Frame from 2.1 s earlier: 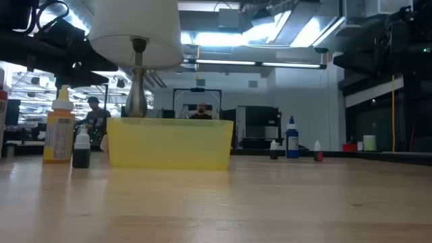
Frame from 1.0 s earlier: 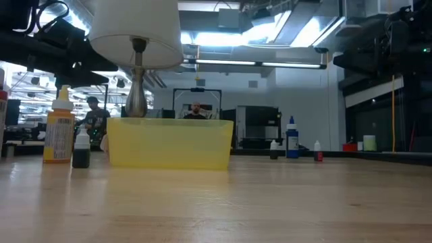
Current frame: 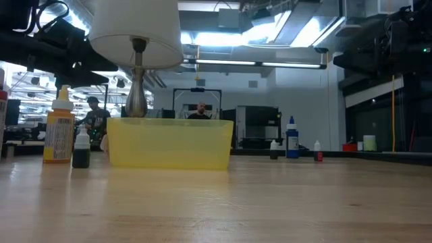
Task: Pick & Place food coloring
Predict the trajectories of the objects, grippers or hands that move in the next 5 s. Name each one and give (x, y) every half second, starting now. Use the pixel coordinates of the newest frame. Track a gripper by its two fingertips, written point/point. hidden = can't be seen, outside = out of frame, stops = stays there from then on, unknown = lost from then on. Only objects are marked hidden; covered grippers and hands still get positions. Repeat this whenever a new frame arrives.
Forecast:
robot's right gripper: (337, 59)/(337, 61) (337, 59)/(337, 61) (337, 59)/(337, 61) (337, 59)/(337, 61) (338, 45)/(338, 52) (332, 2)/(335, 14) outside (317, 5)/(327, 11) (306, 42)/(317, 45) (300, 68)/(311, 68) (298, 100)/(309, 99)

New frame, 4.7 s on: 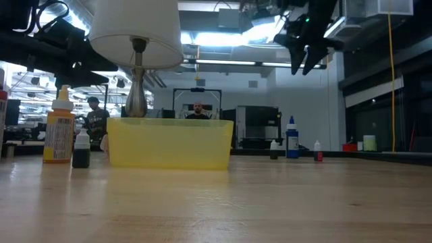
red food coloring bottle: (318, 152) (318, 152) (318, 152) (317, 152) (317, 152) (299, 139) (297, 120) (280, 106) (237, 107) (215, 122) hidden
robot's right gripper: (295, 76)/(305, 77) (303, 117)/(314, 116) (307, 137)/(319, 137) (311, 148)/(322, 148) (315, 148)/(318, 148) (295, 132)/(298, 132) (294, 111)/(295, 112) (279, 94)/(279, 96) (225, 96)/(227, 97) (214, 122)/(216, 123) (209, 136)/(210, 136)

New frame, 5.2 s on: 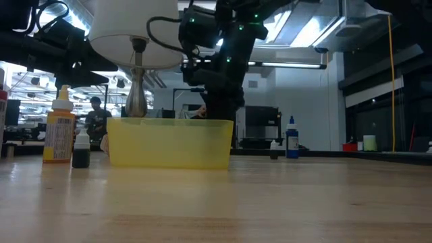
dark food coloring bottle: (273, 150) (273, 150) (273, 150) (273, 150) (273, 150) (273, 150) (273, 150) (273, 150) (261, 138) (256, 106) (252, 88)
robot's right gripper: (208, 139)/(211, 139) (210, 135)/(214, 135) (217, 99)/(224, 102) (250, 105)/(262, 105) (259, 118)/(273, 118) (266, 139)/(281, 139) (267, 149)/(282, 149) (269, 149)/(275, 149) (256, 133)/(261, 133) (252, 99)/(255, 99) (245, 83)/(247, 84)

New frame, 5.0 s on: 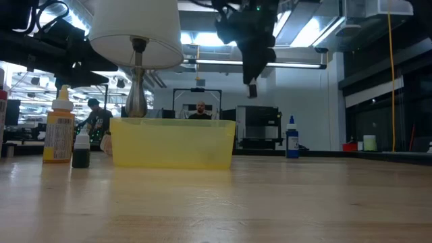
dark food coloring bottle: (252, 88) (228, 100) (205, 113) (191, 120) hidden hidden hidden hidden hidden hidden hidden
robot's right gripper: (245, 83)/(247, 84) (221, 87)/(224, 89) (200, 99)/(203, 101) (190, 120)/(193, 121) (189, 139)/(192, 139) (191, 139)/(195, 138) (191, 139)/(195, 138) (192, 126)/(197, 125) (193, 91)/(197, 92) (215, 90)/(227, 90) (212, 105)/(226, 106)

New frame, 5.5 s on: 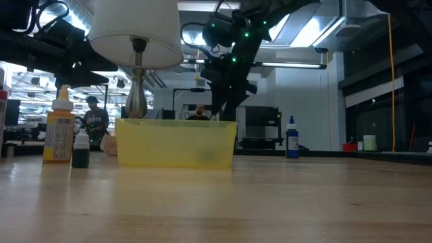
robot's right gripper: (214, 115)/(226, 116) (214, 131)/(225, 131) (214, 144)/(225, 143) (215, 146)/(224, 145) (219, 145)/(221, 145) (220, 116)/(222, 116) (216, 80)/(218, 81) (187, 75)/(190, 77) (179, 111)/(181, 112) (181, 135)/(184, 135) (185, 140)/(190, 140)

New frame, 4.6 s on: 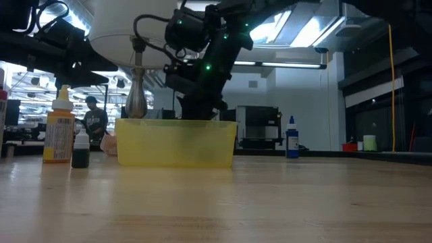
robot's right gripper: (182, 137)/(185, 137) (187, 141)/(192, 141) (187, 136)/(193, 137) (193, 84)/(196, 88) (262, 27)/(249, 40) (411, 1)/(348, 24) outside outside outside outside outside

